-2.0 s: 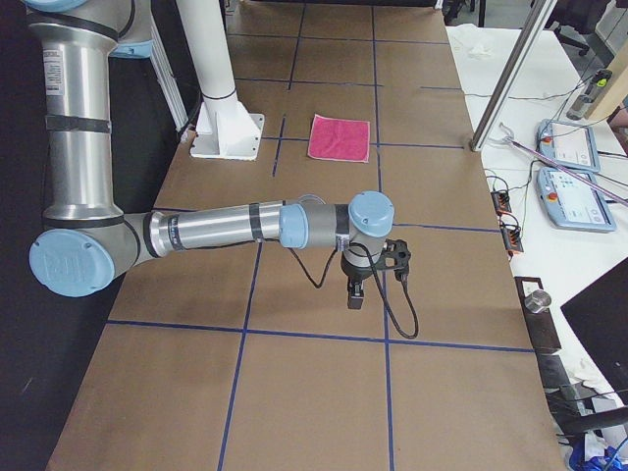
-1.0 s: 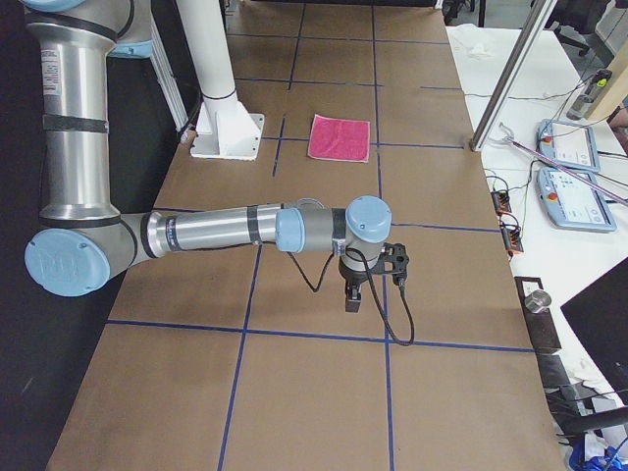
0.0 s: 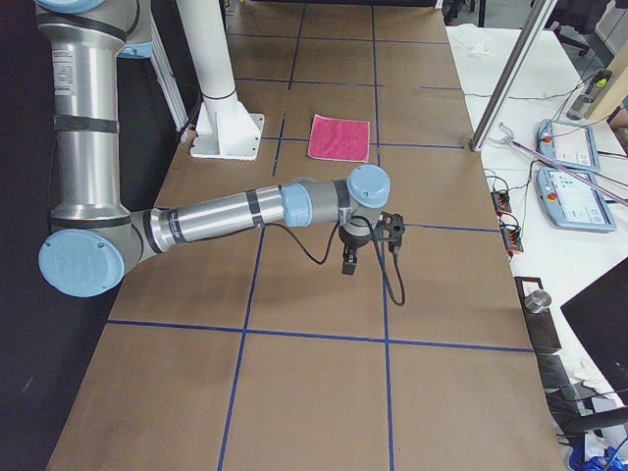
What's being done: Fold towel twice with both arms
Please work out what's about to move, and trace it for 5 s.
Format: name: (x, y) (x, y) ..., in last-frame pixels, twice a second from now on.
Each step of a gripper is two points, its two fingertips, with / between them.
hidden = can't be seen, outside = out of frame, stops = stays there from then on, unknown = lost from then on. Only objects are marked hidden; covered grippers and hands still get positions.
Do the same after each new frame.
robot's left gripper: outside outside/(347, 0) outside/(347, 2) outside/(347, 2) outside/(347, 2) outside/(347, 2) outside/(347, 2) outside/(348, 6) (353, 30)/(354, 37) (343, 70)/(348, 78) (316, 103)/(324, 112)
robot's right gripper: (350, 240)/(346, 270) (342, 197)/(337, 223) (333, 165)/(326, 186) (320, 142)/(309, 159) (316, 145)/(303, 158) (316, 149)/(304, 159) (314, 153)/(307, 158) (311, 155)/(310, 155) stops

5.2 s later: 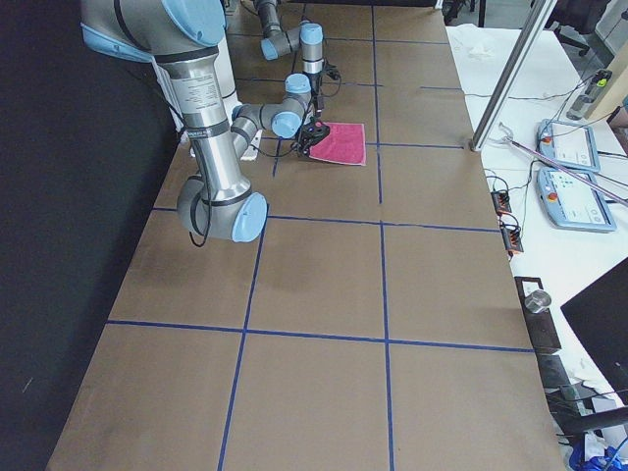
robot's left gripper: (310, 109)/(318, 117) (308, 114)/(316, 123) (309, 116)/(316, 124) (308, 118)/(314, 125) (310, 123)/(310, 124) (309, 120)/(309, 120) (314, 114)/(314, 114) (336, 116)/(336, 117) (343, 116)/(343, 116) (347, 120)/(347, 120) (352, 117)/(357, 120)
robot's right gripper: (307, 155)/(307, 155) (307, 155)/(307, 156) (307, 155)/(307, 155) (307, 155)/(307, 156) (307, 155)/(307, 156) (306, 153)/(306, 153) (308, 149)/(308, 150) (333, 151)/(333, 151) (351, 155)/(351, 155) (355, 157)/(353, 158) (365, 150)/(354, 158)

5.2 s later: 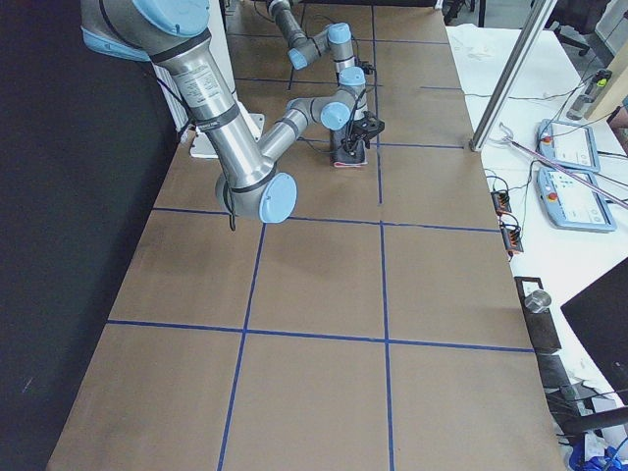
robot's left gripper: (349, 113)/(357, 117) (336, 115)/(346, 119) (328, 121)/(338, 126) (330, 123)/(339, 127) (336, 125)/(337, 125) (348, 116)/(348, 116) (351, 124)/(351, 124) (350, 139)/(350, 139) (339, 149)/(341, 152) (339, 135)/(345, 141) (354, 104)/(359, 109)
robot's right gripper: (367, 149)/(355, 158) (374, 157)/(360, 168) (378, 160)/(360, 174) (376, 161)/(358, 176) (376, 162)/(358, 176) (375, 166)/(357, 181) (373, 176)/(356, 192) (372, 178)/(355, 194) (372, 177)/(355, 193) (373, 175)/(356, 192) (375, 186)/(360, 205)

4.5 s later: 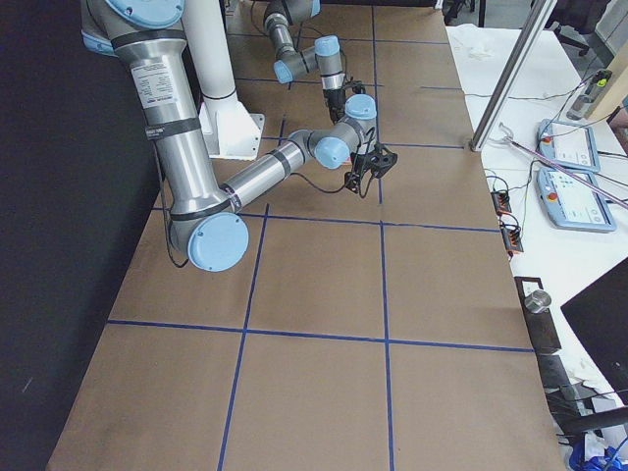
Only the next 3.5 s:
robot's left gripper: (340, 133)/(346, 139) (355, 101)/(360, 106) (372, 62)/(372, 68) (377, 27)/(372, 34) outside/(367, 5) outside outside outside
robot's right gripper: (373, 176)/(356, 192) (375, 188)/(361, 208) (375, 224)/(366, 248) (367, 274)/(365, 304) (355, 307)/(357, 341) (354, 304)/(356, 338) (356, 297)/(357, 331) (356, 295)/(358, 329)

